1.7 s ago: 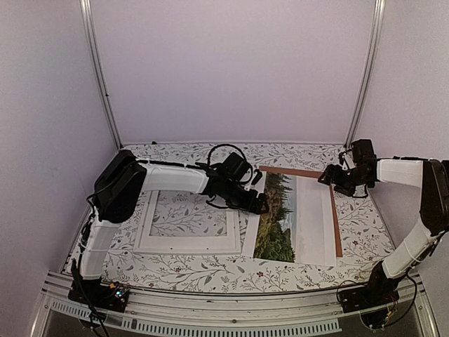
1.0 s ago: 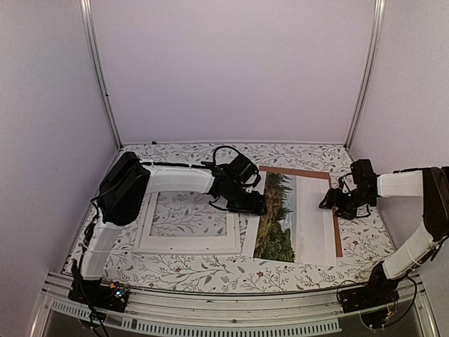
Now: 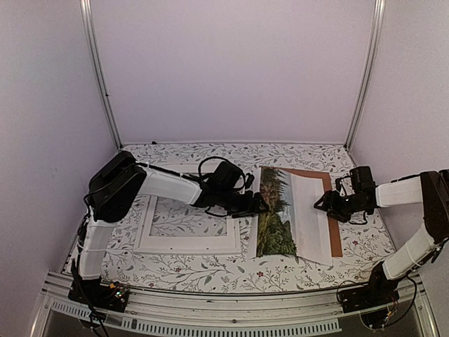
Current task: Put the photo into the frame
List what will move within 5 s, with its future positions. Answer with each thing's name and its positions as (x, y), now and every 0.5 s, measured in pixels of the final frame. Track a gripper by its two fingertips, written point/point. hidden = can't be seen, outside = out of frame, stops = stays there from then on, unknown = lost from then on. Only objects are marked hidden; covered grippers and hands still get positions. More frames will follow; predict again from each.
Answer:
landscape photo: (291, 212) (289, 209) (284, 208) (279, 209) (278, 206) (276, 204) (275, 202) (274, 201) (275, 201) (277, 203) (279, 205)
robot's left gripper: (253, 213)/(268, 210) (257, 214)/(271, 210) (258, 215)/(270, 210) (250, 215)/(264, 210) (252, 213)/(263, 207) (255, 209)/(265, 203) (261, 202)/(269, 196) (259, 204)/(268, 198) (256, 204)/(267, 198) stops
robot's right gripper: (315, 206)/(327, 214) (309, 207)/(320, 216) (302, 206)/(312, 216) (297, 204)/(306, 217) (295, 201)/(301, 215) (291, 199)/(296, 214) (284, 198)/(288, 213) (282, 191)/(284, 207) (272, 184)/(280, 197) (268, 189)/(282, 195) (268, 192)/(283, 194)

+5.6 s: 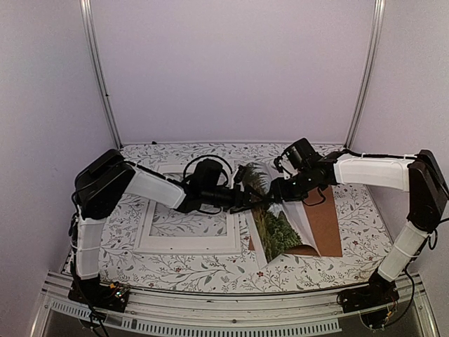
landscape photo: (277, 209) (294, 221) (294, 223) (294, 223) (294, 223) (294, 223) (291, 223) (287, 220) (284, 217) (283, 215) (283, 212)
robot's left gripper: (253, 205)/(264, 200) (249, 203)/(261, 198) (253, 195)/(272, 194) (245, 210)/(266, 211) (245, 209)/(265, 211) (245, 209)/(267, 211) (245, 212)/(268, 212) (246, 213)/(267, 208) (245, 212)/(266, 207) stops
robot's right gripper: (268, 199)/(281, 198) (274, 197)/(289, 196) (310, 202)/(330, 206) (317, 214)/(336, 219) (318, 214)/(336, 220) (317, 214)/(335, 219) (316, 212)/(332, 218) (312, 210)/(326, 218) (309, 209)/(320, 220) (311, 208)/(317, 220) (311, 202)/(315, 214)

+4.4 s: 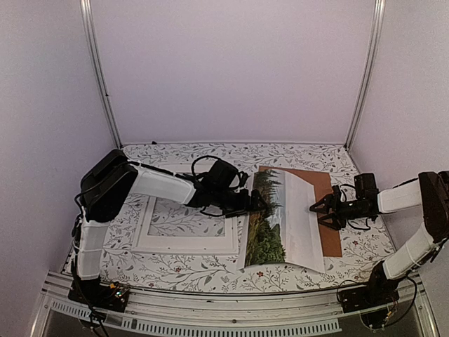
landscape photo: (283, 216) (283, 212) (283, 210) (284, 209) (288, 210) (291, 213) (294, 213) (298, 190) (292, 163) (283, 148) (278, 145)
robot's left gripper: (245, 212)/(265, 207) (244, 212)/(264, 206) (244, 212)/(264, 206) (244, 212)/(264, 206) (244, 212)/(263, 206) (244, 212)/(263, 206) (240, 213)/(261, 207) (217, 188)/(239, 183) (237, 160)/(265, 166) (261, 157)/(294, 169) (264, 157)/(296, 170)
robot's right gripper: (311, 208)/(319, 220) (311, 204)/(315, 216) (312, 197)/(315, 209) (312, 196)/(314, 207) (312, 194)/(313, 203) (313, 192)/(315, 198) (316, 196)/(317, 197) (322, 167)/(322, 167) (311, 135)/(311, 135) (291, 137)/(291, 137) (288, 133)/(288, 133)

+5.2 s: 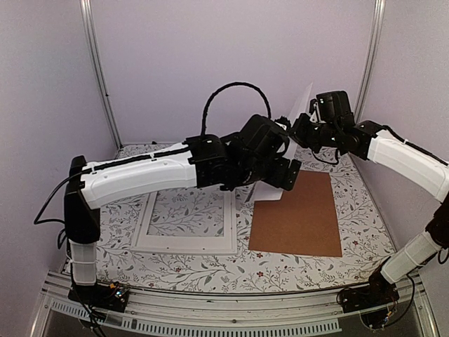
landscape photo: (277, 145) (274, 146) (271, 147) (270, 147) (275, 141) (238, 150) (193, 198) (190, 202) (189, 199) (186, 192) (185, 185)
robot's left gripper: (264, 157)/(296, 170) (266, 163)/(289, 175) (275, 167)/(282, 171) (278, 167)/(278, 167) (257, 145)/(257, 145) (207, 144)/(207, 144) (163, 192)/(163, 192) (158, 199)/(158, 199) (158, 195)/(159, 194) (158, 181)/(159, 180) (163, 175)/(164, 174)
robot's right gripper: (287, 133)/(288, 133) (285, 134)/(286, 134) (284, 134)/(285, 135) (277, 130)/(287, 138) (280, 96)/(302, 113) (308, 60)/(327, 80) (290, 88)/(310, 105) (284, 99)/(304, 115) (280, 106)/(300, 121) (277, 108)/(297, 123) (276, 112)/(295, 126)

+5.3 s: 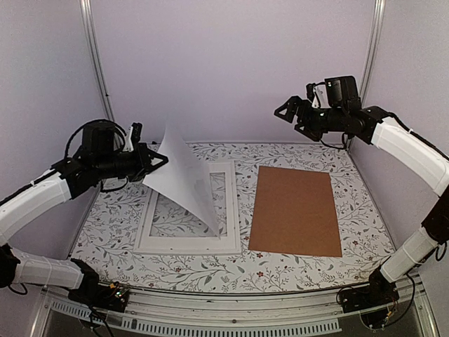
landscape photo: (184, 180) (182, 155) (224, 159) (214, 203) (205, 201) (195, 201) (194, 202) (193, 203) stops
robot's left gripper: (167, 160)/(167, 160) (182, 138)/(182, 138) (203, 124)/(203, 124) (183, 192)/(183, 192) (168, 198)/(168, 198) (160, 200)/(160, 200) (160, 202)/(160, 202) (161, 203)/(161, 203) (159, 205)/(159, 204) (157, 206)/(160, 204) (150, 210)/(163, 203)
robot's right gripper: (276, 113)/(295, 128) (276, 113)/(295, 128) (286, 116)/(304, 131) (284, 121)/(303, 136) (284, 123)/(302, 138) (283, 123)/(301, 138) (282, 123)/(300, 138) (281, 125)/(299, 140) stops

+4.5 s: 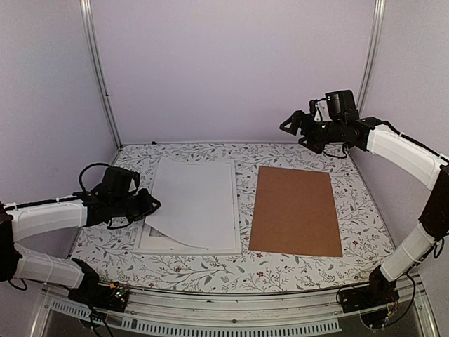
robot's left gripper: (157, 206)/(160, 204) (150, 210)/(163, 202) (137, 192)/(162, 184) (162, 186)/(185, 180) (223, 192)/(248, 192) (250, 205)/(275, 205) (248, 205)/(273, 206) (250, 208)/(273, 209) (251, 209)/(274, 208) (250, 210)/(272, 208) (246, 209)/(268, 206)
robot's right gripper: (281, 127)/(299, 142) (281, 127)/(299, 142) (281, 137)/(300, 150) (318, 181)/(338, 192) (326, 199)/(346, 209) (328, 201)/(348, 210) (327, 203)/(347, 212) (325, 205)/(345, 214) (320, 201)/(336, 211) (319, 199)/(333, 210) (321, 183)/(330, 194)

